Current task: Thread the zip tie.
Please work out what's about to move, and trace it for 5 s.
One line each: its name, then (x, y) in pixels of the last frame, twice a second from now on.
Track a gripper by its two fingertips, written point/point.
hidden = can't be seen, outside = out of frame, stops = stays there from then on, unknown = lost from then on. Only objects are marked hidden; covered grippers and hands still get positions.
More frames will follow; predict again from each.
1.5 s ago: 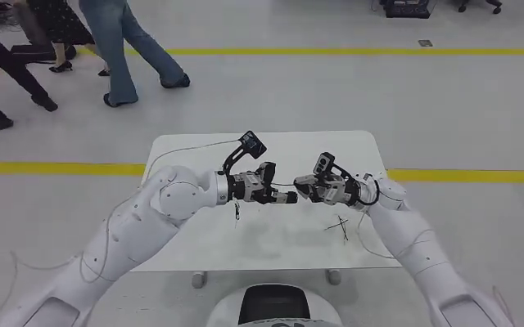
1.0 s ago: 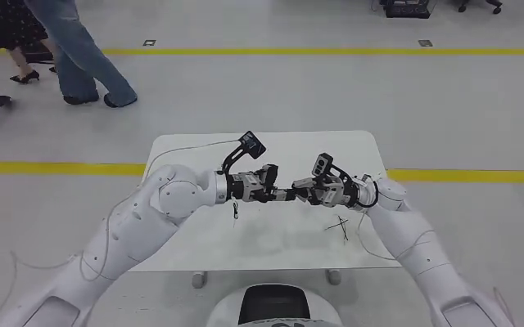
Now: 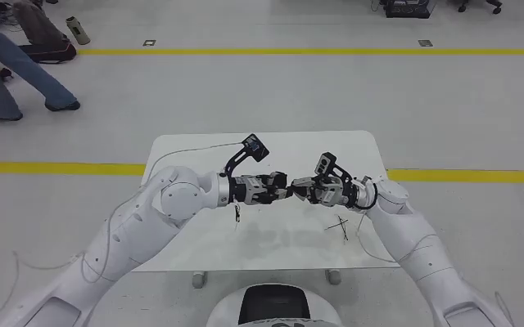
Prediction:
black zip tie: (286, 186) (285, 187) (283, 187) (281, 186) (276, 186) (273, 189) (270, 182) (271, 182) (275, 186) (278, 192) (279, 193)
robot's left gripper: (285, 183)/(293, 191) (288, 186)/(292, 191) (291, 189)/(291, 190) (290, 189)/(290, 189) (287, 188)/(287, 188) (285, 190)/(285, 190) (282, 183)/(282, 183) (281, 184)/(281, 184) (286, 187)/(286, 187) (289, 193)/(289, 193) (290, 194)/(290, 194)
robot's right gripper: (291, 183)/(291, 183) (292, 183)/(292, 184) (291, 185)/(291, 185) (295, 180)/(291, 190) (315, 167)/(296, 202) (318, 180)/(305, 198) (318, 185)/(302, 197) (327, 182)/(302, 194) (323, 177)/(295, 194) (322, 177)/(293, 194) (300, 185)/(290, 193)

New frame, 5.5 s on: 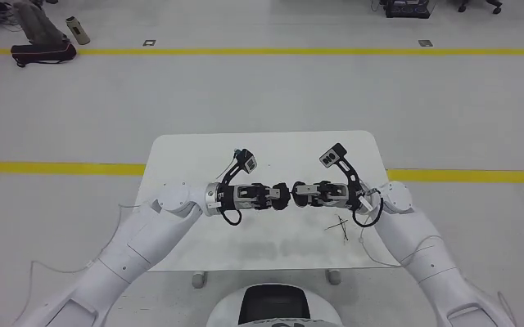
robot's left gripper: (290, 194)/(290, 194) (290, 194)/(290, 194) (289, 200)/(288, 189) (286, 203)/(283, 183) (289, 202)/(289, 186) (291, 201)/(292, 189) (292, 199)/(294, 190) (292, 197)/(293, 193) (292, 195)/(292, 194) stops
robot's right gripper: (296, 189)/(292, 192) (294, 191)/(294, 191) (295, 190)/(294, 190) (296, 189)/(296, 189) (296, 190)/(296, 190) (295, 193)/(295, 194) (295, 194)/(295, 194) (294, 194)/(294, 195) (293, 194)/(293, 194) (292, 194)/(291, 194) (309, 182)/(298, 191)

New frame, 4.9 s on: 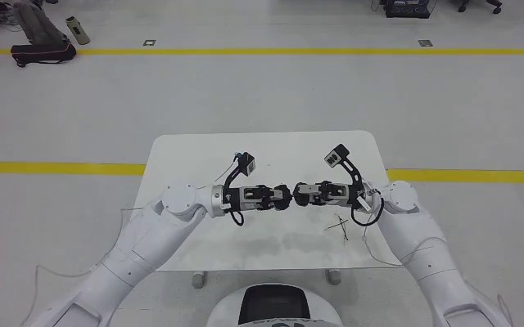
black zip tie: (278, 195) (275, 193) (272, 191) (269, 189) (265, 186) stops
robot's left gripper: (291, 195)/(291, 195) (289, 196)/(290, 196) (282, 192)/(282, 192) (280, 187)/(280, 187) (275, 184)/(275, 184) stops
robot's right gripper: (298, 189)/(294, 193) (321, 179)/(303, 194) (321, 175)/(322, 184) (317, 176)/(327, 181) (317, 181)/(343, 184) (315, 200)/(347, 204) (316, 203)/(351, 207) (329, 213)/(370, 216) (328, 215)/(369, 217) stops

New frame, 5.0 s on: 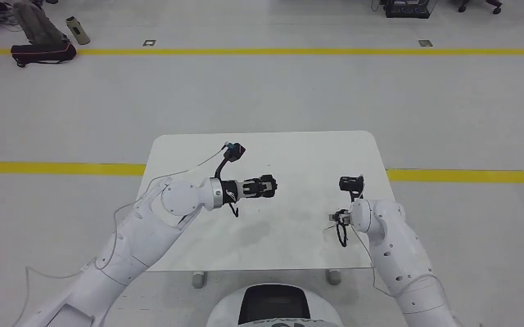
black zip tie: (343, 229) (343, 229) (343, 229) (343, 229) (343, 229) (343, 229) (343, 229) (343, 229) (344, 227) (346, 222) (349, 213)
robot's right gripper: (326, 217)/(368, 220) (325, 222)/(359, 224) (334, 224)/(354, 226) (336, 225)/(352, 226) (336, 225)/(352, 227) (335, 225)/(351, 227) (339, 226)/(346, 227) (338, 224)/(349, 225) (342, 227)/(344, 227) (344, 223)/(345, 223) (351, 210)/(351, 210)

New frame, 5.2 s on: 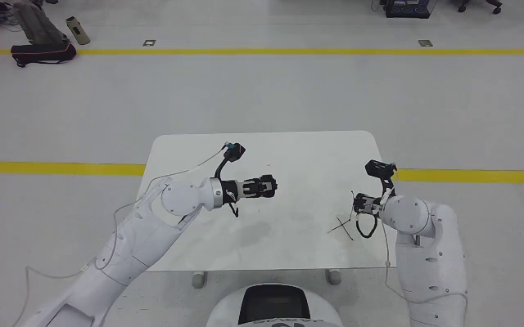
black zip tie: (265, 186) (265, 186) (265, 186) (268, 187) (271, 187) (275, 187) (276, 186) (277, 184) (278, 186) (277, 186) (273, 186)
black zip tie: (352, 205) (346, 188) (339, 179) (333, 176) (330, 173) (326, 170) (322, 168) (318, 167) (313, 167) (309, 166) (307, 165)
robot's left gripper: (275, 184)/(275, 184) (275, 184)/(275, 184) (275, 184)/(275, 184) (275, 184)/(275, 184) (284, 183)/(284, 182) (285, 182)/(285, 182) (288, 183)/(289, 183) (287, 180)/(287, 180) (289, 182)/(289, 182) (287, 182)/(288, 182) (284, 183)/(284, 183)
robot's right gripper: (352, 201)/(352, 201) (347, 185)/(348, 185) (338, 173)/(338, 173) (336, 172)/(336, 172) (339, 163)/(339, 163) (330, 164)/(330, 164) (320, 163)/(320, 163) (320, 162)/(320, 162) (317, 161)/(317, 161) (311, 162)/(311, 162) (308, 160)/(309, 160)

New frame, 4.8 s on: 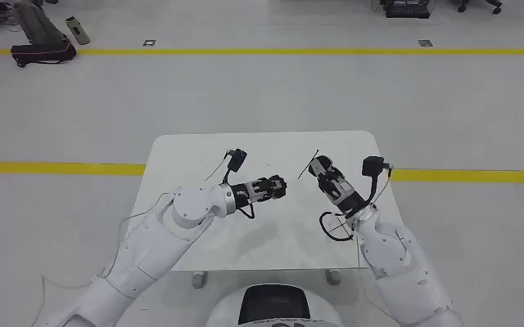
black zip tie: (308, 164) (306, 166) (304, 168) (302, 169) (300, 170) (299, 170) stops
robot's right gripper: (311, 159)/(311, 159) (307, 161)/(307, 161) (304, 164)/(304, 164) (304, 164)/(304, 164) (300, 164)/(301, 164) stops

